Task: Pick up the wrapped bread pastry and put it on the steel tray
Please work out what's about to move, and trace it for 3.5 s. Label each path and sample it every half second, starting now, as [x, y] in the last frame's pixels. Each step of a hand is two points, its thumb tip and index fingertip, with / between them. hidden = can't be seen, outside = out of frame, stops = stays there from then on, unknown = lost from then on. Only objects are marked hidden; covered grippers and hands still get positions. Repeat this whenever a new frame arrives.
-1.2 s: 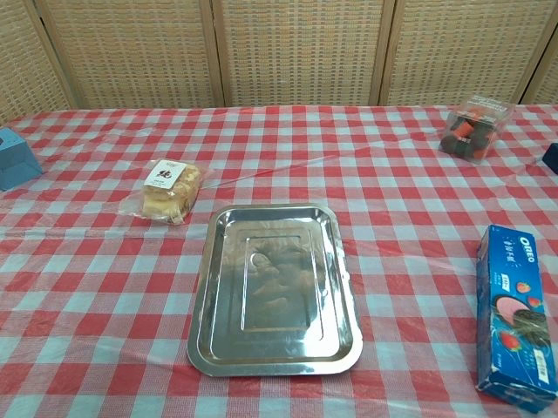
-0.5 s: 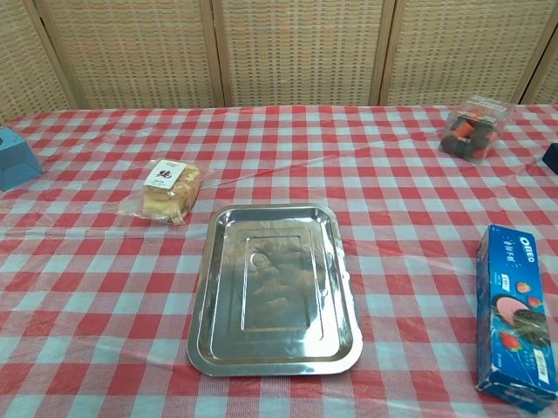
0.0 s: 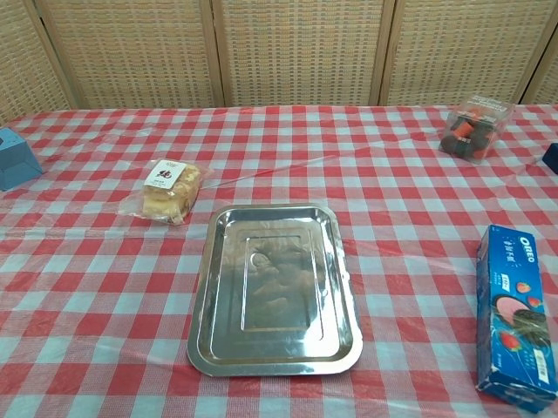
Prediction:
wrapped bread pastry: [169, 191] [169, 191] [169, 191] [167, 193] [171, 175] [220, 180] [261, 221] [271, 261]
robot hand: outside [57, 173]/[99, 107] [122, 193]/[169, 133] [144, 217]/[191, 163] [157, 196]/[194, 148] [203, 202]/[245, 147] [241, 245]/[291, 187] [247, 280]/[311, 214]

